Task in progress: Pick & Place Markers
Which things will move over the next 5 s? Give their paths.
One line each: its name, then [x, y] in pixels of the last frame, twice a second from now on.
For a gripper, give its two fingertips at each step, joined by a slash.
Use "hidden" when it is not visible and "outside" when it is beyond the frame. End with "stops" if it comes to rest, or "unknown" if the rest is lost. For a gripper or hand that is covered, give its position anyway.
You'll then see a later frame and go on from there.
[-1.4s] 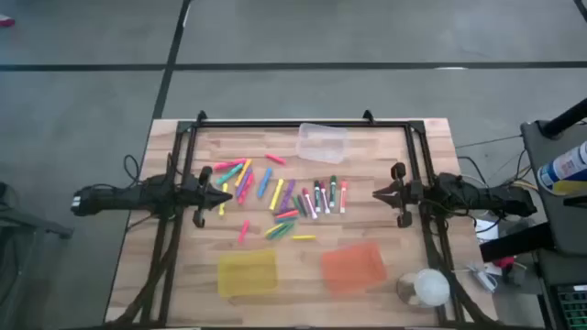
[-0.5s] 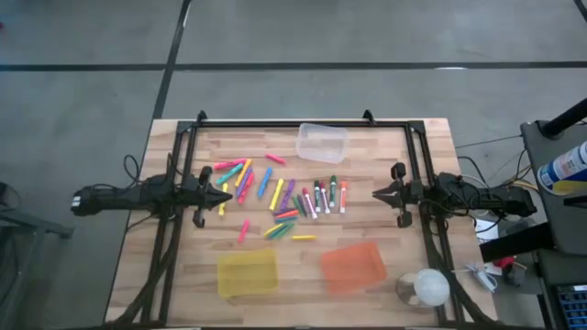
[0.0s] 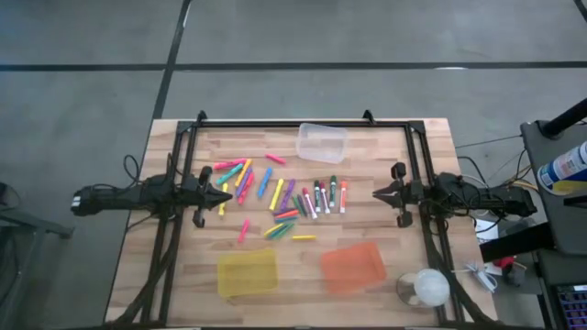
orange-capped white marker: [343, 196] [343, 196] [343, 196] [343, 196] [344, 196] [345, 196] [347, 200] [350, 211] [353, 221] hidden hidden
robot's left gripper: [235, 200]/[235, 200] [221, 182]/[221, 182] [201, 155]/[201, 155] [196, 149]/[196, 149] stops
robot's right gripper: [372, 195]/[372, 193] [417, 158]/[416, 157] [371, 176]/[371, 176] [344, 196]/[345, 196] [341, 198]/[352, 196] [340, 199]/[351, 196] [345, 197]/[347, 196] [349, 196]/[351, 195] [347, 210]/[348, 209] [358, 261]/[358, 259] [359, 267]/[359, 261]

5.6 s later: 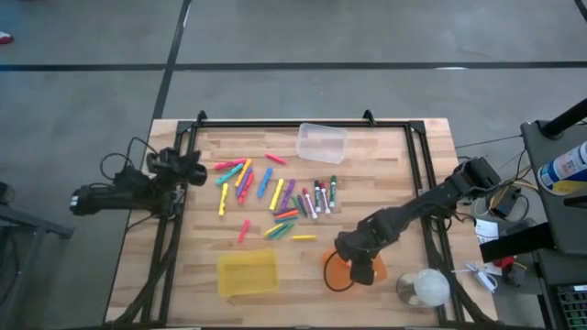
blue highlighter: [264, 182] [264, 182] [264, 182] [264, 182] [264, 182] [264, 182] [264, 181] [282, 162] [304, 139] [317, 131] [315, 142]
robot's left gripper: [211, 156]/[211, 156] [234, 171]/[235, 169] [255, 176]/[262, 177] [267, 173]/[275, 177] [263, 180]/[271, 184] [260, 183]/[268, 188] [262, 183]/[264, 184] [278, 168]/[279, 169] [303, 137]/[305, 139] [313, 133]/[313, 135] [310, 130]/[312, 135]
robot's right gripper: [357, 267]/[358, 259] [344, 256]/[345, 249] [344, 212]/[345, 206] [354, 192]/[355, 186] [356, 190]/[356, 183] [355, 190]/[356, 183] [355, 188]/[356, 181] [355, 186]/[356, 179] stops

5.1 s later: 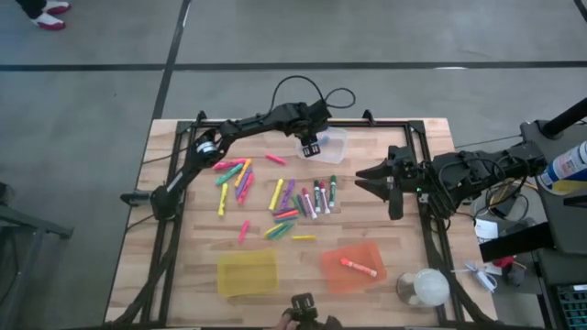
robot's left gripper: [308, 130]/[310, 137] [304, 126]/[307, 132] [300, 132]/[305, 137] [269, 181]/[272, 188] [244, 193]/[245, 198] stops
robot's right gripper: [355, 182]/[355, 176] [355, 185]/[356, 178] [357, 194]/[358, 188] [341, 209]/[344, 205] [327, 208]/[332, 206] [334, 196]/[339, 194] [334, 195]/[338, 194] [331, 189]/[336, 189] [328, 192]/[337, 191] [332, 193]/[334, 193] [335, 204]/[336, 203]

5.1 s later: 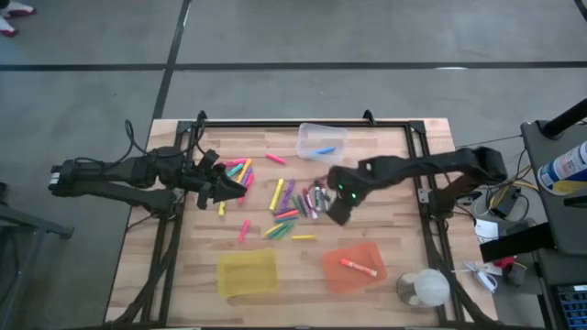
green-capped marker: [338, 202] hidden hidden [352, 273] [348, 274] stops
robot's right gripper: [336, 211]/[337, 209] [351, 255]/[351, 252] [358, 270]/[358, 266] [356, 273]/[358, 264] [339, 244]/[344, 236] [326, 203]/[333, 199] [325, 202]/[331, 200] [323, 205]/[328, 203] [324, 205]/[328, 204] [324, 205]/[326, 204] [333, 221]/[334, 218]

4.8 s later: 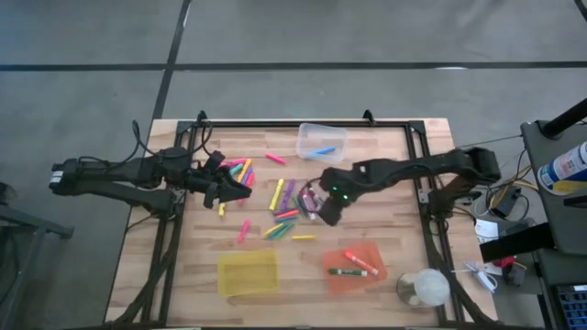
robot's right gripper: [325, 210]/[326, 208] [348, 243]/[348, 240] [360, 263]/[360, 260] [362, 268]/[362, 264] [362, 271]/[361, 261] [359, 270]/[360, 258] [332, 241]/[337, 233] [319, 197]/[326, 194] [313, 199]/[321, 196] [316, 208]/[323, 205] [316, 202]/[318, 201]

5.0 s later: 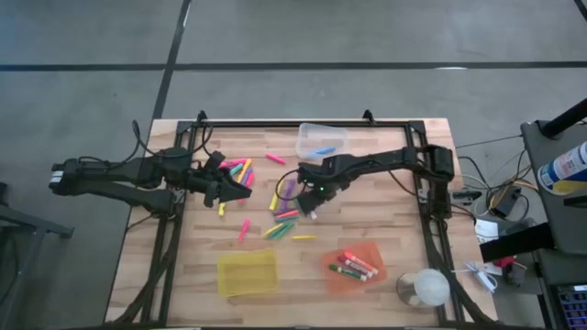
dark green-capped marker: hidden [333, 214] [342, 237] [351, 260] hidden hidden [354, 252] stops
robot's right gripper: [316, 202]/[318, 201] [334, 215]/[335, 213] [359, 254]/[358, 252] [365, 263]/[364, 260] [367, 267]/[367, 260] [359, 264]/[361, 255] [331, 234]/[335, 230] [312, 194]/[319, 191] [305, 198]/[313, 194] [302, 205]/[308, 201] [311, 202]/[314, 199]

